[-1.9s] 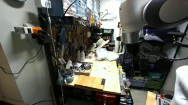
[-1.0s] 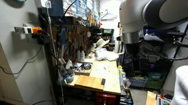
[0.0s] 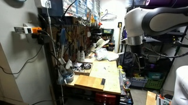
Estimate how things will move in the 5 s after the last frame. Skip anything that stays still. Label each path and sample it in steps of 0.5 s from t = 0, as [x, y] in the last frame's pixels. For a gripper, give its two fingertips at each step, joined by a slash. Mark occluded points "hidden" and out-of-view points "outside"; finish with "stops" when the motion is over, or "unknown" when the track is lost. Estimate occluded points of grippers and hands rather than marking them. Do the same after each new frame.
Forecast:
gripper: [137, 64]/[142, 71] [133, 63]/[137, 68] [131, 66]/[134, 70] [131, 67]/[134, 71] [131, 75]/[134, 79] [132, 78]/[134, 82] [131, 78]/[134, 82] [129, 80]/[131, 84] [127, 84]/[128, 88] [126, 85]/[128, 89] [126, 88]/[126, 90]

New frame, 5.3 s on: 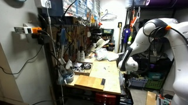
yellow and black tape measure: [127, 84] [129, 82] [135, 72] [134, 70] [130, 68] [126, 67] [125, 67] [123, 67] [122, 67] [121, 67] [120, 68]
gripper: [126, 88]/[126, 89] [129, 83]/[129, 84] [134, 71]/[134, 71] [134, 69]/[134, 69] [131, 66]/[130, 66] [126, 65]/[125, 65] [126, 66]/[125, 66] [125, 66]/[124, 65] [124, 66]/[123, 66] stops

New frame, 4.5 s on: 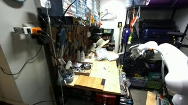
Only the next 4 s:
yellow and black tape measure: [121, 67] [120, 68] [120, 68] [121, 68] [121, 70] [122, 71] stops
gripper: [123, 66]/[122, 65] [123, 67]/[122, 66] [121, 67]/[120, 67] [120, 68]/[119, 67] [122, 68]/[119, 65] [125, 65]/[121, 62] [123, 64]/[119, 63] [124, 61]/[119, 62] [128, 61]/[124, 62]

